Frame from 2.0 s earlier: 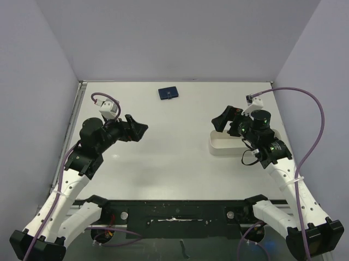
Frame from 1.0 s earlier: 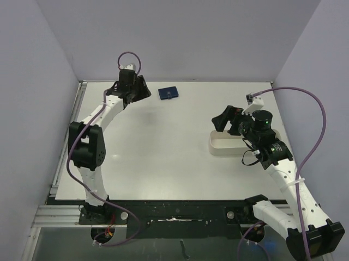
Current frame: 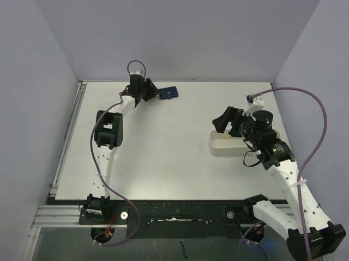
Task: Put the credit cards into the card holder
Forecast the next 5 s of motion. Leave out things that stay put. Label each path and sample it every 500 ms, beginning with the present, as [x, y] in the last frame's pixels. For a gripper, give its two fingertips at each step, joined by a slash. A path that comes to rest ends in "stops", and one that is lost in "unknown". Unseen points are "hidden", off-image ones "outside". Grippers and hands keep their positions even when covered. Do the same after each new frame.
blue card holder: [168, 93] [169, 93] [167, 97] [165, 116] [169, 135] [175, 144] [178, 148] [180, 149] [182, 150] [184, 150] [176, 155]
robot's left gripper: [156, 94]/[160, 91] [159, 94]/[163, 92] [161, 95]/[161, 95] [155, 119]/[155, 119] [165, 146]/[165, 146] [167, 138]/[175, 136] [169, 140]/[176, 141] [170, 153]/[177, 153] [172, 152]/[178, 152] [177, 152]/[177, 152] [168, 159]/[168, 159]
robot's right gripper: [214, 121]/[230, 123] [214, 121]/[230, 124] [218, 122]/[235, 126] [218, 127]/[235, 130] [220, 129]/[238, 133] [223, 131]/[241, 135] [223, 132]/[241, 136] [222, 133]/[240, 136] [220, 135]/[237, 139] [203, 143]/[217, 145] [184, 151]/[191, 151]

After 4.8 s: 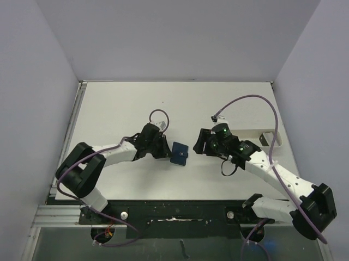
blue card holder: [179, 154] [173, 157] [170, 158] [169, 157] [169, 157] [170, 157] [167, 156] [163, 155] [165, 156] [169, 155] [170, 155]
robot's left gripper: [173, 156]/[173, 156] [165, 161]/[165, 161] [164, 161]/[164, 161] [164, 161]/[164, 161] [164, 160]/[164, 160] [163, 161]/[163, 161] [149, 151]/[156, 149] [149, 153]/[156, 150] [150, 158]/[156, 156] [155, 158]/[160, 156] [161, 155]/[161, 155]
robot's right gripper: [194, 148]/[204, 150] [173, 154]/[180, 154] [170, 158]/[176, 158] [171, 158]/[174, 158] [173, 157]/[173, 157] [181, 155]/[181, 155] [172, 148]/[172, 148] [172, 147]/[172, 147] [185, 152]/[185, 152] [189, 154]/[189, 154] [185, 153]/[189, 153]

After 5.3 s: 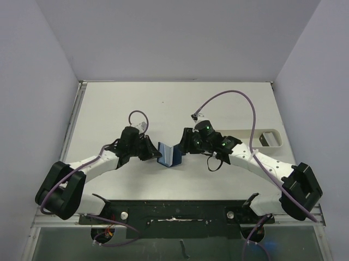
blue card holder: [170, 155] [171, 159] [174, 160] stops
robot's right gripper: [178, 148]/[183, 148] [172, 155]/[178, 155] [173, 160]/[177, 160] [175, 161]/[178, 161] [175, 161]/[178, 161] [175, 161]/[178, 161] [172, 156]/[180, 156] [166, 159]/[178, 159] [165, 161]/[177, 161] [164, 161]/[176, 161] [168, 161]/[180, 161]

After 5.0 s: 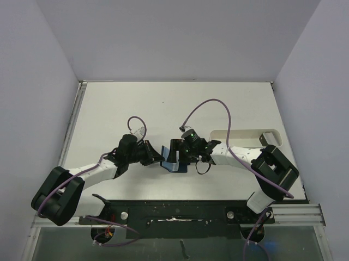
robot's left gripper: [164, 158]/[164, 158] [164, 158]/[164, 158] [165, 158]/[165, 158] [164, 159]/[164, 159] [163, 159]/[164, 159] [163, 157]/[163, 157] [164, 157]/[164, 157] [162, 158]/[162, 158] [157, 160]/[159, 159] stops
robot's right gripper: [168, 161]/[180, 161] [169, 161]/[181, 161] [166, 164]/[178, 163] [168, 164]/[180, 164] [170, 164]/[181, 163] [184, 164]/[196, 164] [176, 154]/[182, 154] [181, 157]/[188, 156] [194, 140]/[202, 140] [226, 132]/[235, 134] [255, 135]/[265, 136]

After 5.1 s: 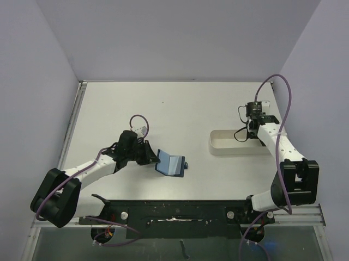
robot's right gripper: [257, 137]/[267, 138] [258, 141]/[268, 140] [261, 141]/[270, 140] [264, 141]/[269, 140] [266, 140]/[268, 140] [265, 138]/[270, 138] [261, 136]/[270, 135] [265, 140]/[270, 139] [266, 139]/[269, 138] [261, 137]/[262, 137] [256, 135]/[256, 135]

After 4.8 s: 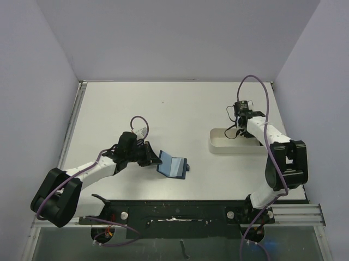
black credit card: hidden [253, 138] hidden [193, 137] [175, 153] [172, 161] stops
second black credit card: hidden hidden hidden [263, 139] [259, 141] [255, 141] stops
robot's left gripper: [162, 162]/[162, 162] [163, 159]/[163, 159] [163, 158]/[163, 158] [158, 161]/[160, 161] [155, 162]/[157, 162] [150, 163]/[153, 162] [152, 156]/[154, 155] [150, 165]/[151, 165] stops
robot's right gripper: [257, 136]/[257, 136] [250, 132]/[250, 132] [225, 125]/[225, 125] [194, 138]/[194, 138] [173, 152]/[173, 152] [175, 158]/[175, 158] [175, 158]/[175, 158] [173, 157]/[173, 157] [173, 159]/[173, 159] stops

